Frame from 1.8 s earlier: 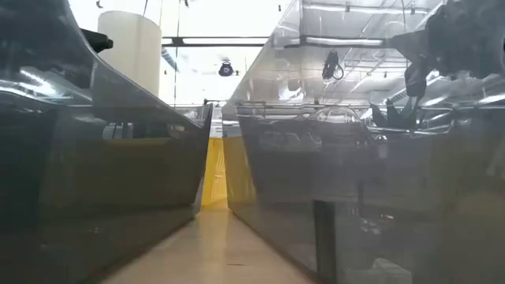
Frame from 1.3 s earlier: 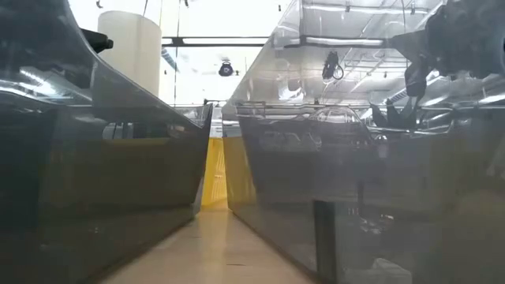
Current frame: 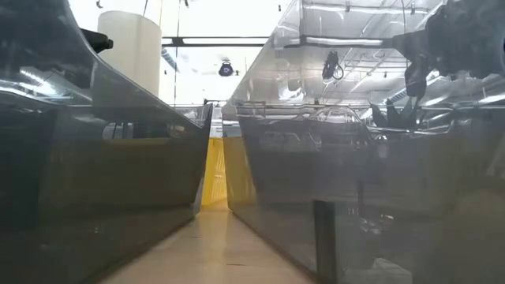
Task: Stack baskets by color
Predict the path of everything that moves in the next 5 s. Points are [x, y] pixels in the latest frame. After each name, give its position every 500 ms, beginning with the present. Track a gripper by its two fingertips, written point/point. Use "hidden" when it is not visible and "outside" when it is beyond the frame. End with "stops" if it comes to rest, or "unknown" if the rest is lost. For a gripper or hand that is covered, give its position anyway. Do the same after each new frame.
clear plastic basket: [304, 156] [304, 156] [304, 156] [304, 156] [304, 156] [304, 156] [304, 156] [304, 156] [305, 156] [317, 150] [335, 127]
robot's right gripper: [392, 43]/[391, 43] [388, 28]/[388, 29] [394, 12]/[393, 13] [365, 44]/[365, 44] [340, 65]/[341, 71] [315, 86]/[319, 93] [304, 101]/[310, 107] [291, 115]/[304, 121] [298, 155]/[308, 156] [322, 153]/[322, 153] [348, 133]/[348, 133]

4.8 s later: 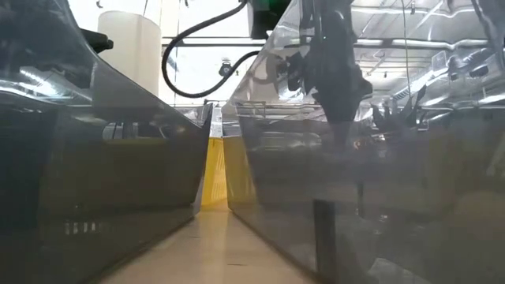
clear plastic basket: [330, 144] [343, 101] [314, 55] [295, 68] [282, 83] [286, 110] [304, 130] [304, 143] [302, 152] stops
robot's right gripper: [337, 146]/[338, 146] [350, 99]/[350, 99] [320, 37]/[320, 37] [289, 62]/[289, 62] [276, 92]/[276, 92] [293, 120]/[293, 120] [334, 120]/[334, 120] [336, 119]/[336, 120] [339, 117]/[337, 120] [317, 116]/[317, 119] [296, 76]/[298, 80]

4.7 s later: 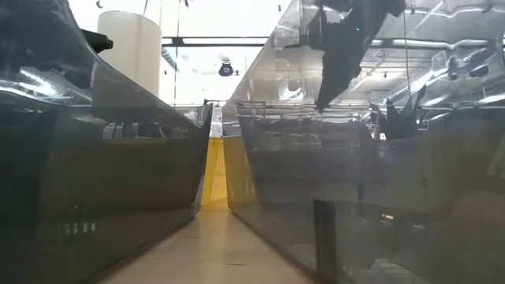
robot's left gripper: [109, 37]/[107, 34] [109, 37]/[107, 34] [109, 12]/[107, 9] [108, 19]/[106, 16] [125, 25]/[119, 12] [135, 39]/[129, 22] [145, 52]/[141, 41] [175, 69]/[176, 62] [188, 105]/[191, 103] [183, 138]/[186, 137] [182, 140]/[183, 140]
robot's right gripper: [308, 107]/[309, 109] [292, 40]/[293, 48] [293, 7]/[294, 14] [293, 11]/[293, 17] [308, 26]/[309, 30] [326, 7]/[325, 13] [335, 28]/[334, 32] [341, 20]/[339, 26] [340, 17]/[339, 23] [336, 18]/[334, 24] [336, 18]/[334, 24]

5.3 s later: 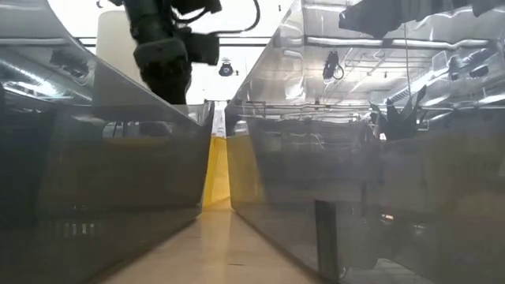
clear plastic basket: [207, 138] [216, 103] [263, 71] [277, 77] [285, 88] [293, 99] [293, 116] [292, 133] [292, 142] stops
robot's left gripper: [186, 122]/[186, 122] [221, 74]/[221, 74] [268, 44]/[268, 44] [298, 44]/[298, 44] [310, 64]/[310, 64] [287, 90]/[287, 90] [274, 102]/[273, 101] [270, 86]/[268, 85] [221, 83]/[214, 81] [174, 97]/[165, 96] [130, 116]/[120, 114]
robot's right gripper: [336, 18]/[334, 24] [336, 17]/[334, 24] [340, 45]/[341, 50] [362, 56]/[365, 61] [363, 58]/[366, 63] [363, 58]/[366, 63] [363, 57]/[366, 62] [362, 58]/[365, 63] [347, 55]/[349, 61] [333, 48]/[333, 54] [326, 36]/[327, 44]

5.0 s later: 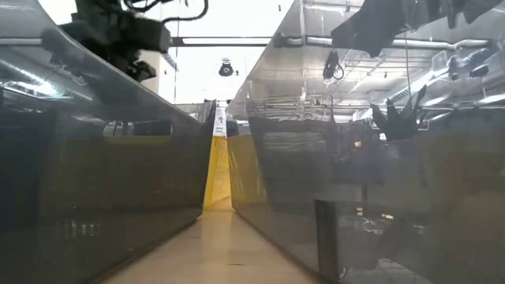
yellow slotted basket: [130, 172] [130, 172] [130, 172] [130, 165] [138, 127] [154, 84] [158, 84] [160, 101] [164, 126] [142, 122] [139, 135]
yellow slotted basket: [221, 170] [221, 170] [221, 170] [221, 170] [221, 170] [221, 170] [214, 164] [204, 158] [183, 167] [158, 170] hidden
robot's left gripper: [130, 114]/[120, 112] [127, 131]/[110, 132] [122, 159]/[105, 161] [117, 146]/[116, 146] [162, 82]/[161, 83] [201, 44]/[200, 45] [201, 67]/[200, 68] [203, 85]/[202, 86] [198, 97]/[197, 98] [179, 97]/[178, 97] [184, 103]/[167, 107]

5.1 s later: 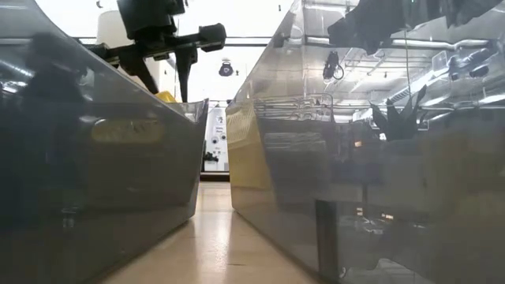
yellow slotted basket: [138, 138] [138, 140] [130, 150] [129, 156] [128, 161] [126, 167] stops
robot's left gripper: [185, 102]/[165, 106] [182, 112]/[169, 115] [161, 119]/[159, 120] [154, 124]/[152, 124] [180, 126]/[155, 127] [140, 120]/[131, 121] [123, 103]/[118, 103] [130, 88]/[128, 88] [132, 86]/[130, 86] [139, 87]/[133, 87] [155, 78]/[150, 75]
robot's right gripper: [323, 33]/[323, 40] [323, 33]/[323, 40] [323, 32]/[323, 40] [323, 32]/[323, 40] [323, 33]/[323, 40] [323, 55]/[323, 63] [325, 87]/[328, 94] [406, 129]/[404, 137] [459, 149]/[451, 153] [480, 178]/[475, 177] [454, 117]/[454, 118]

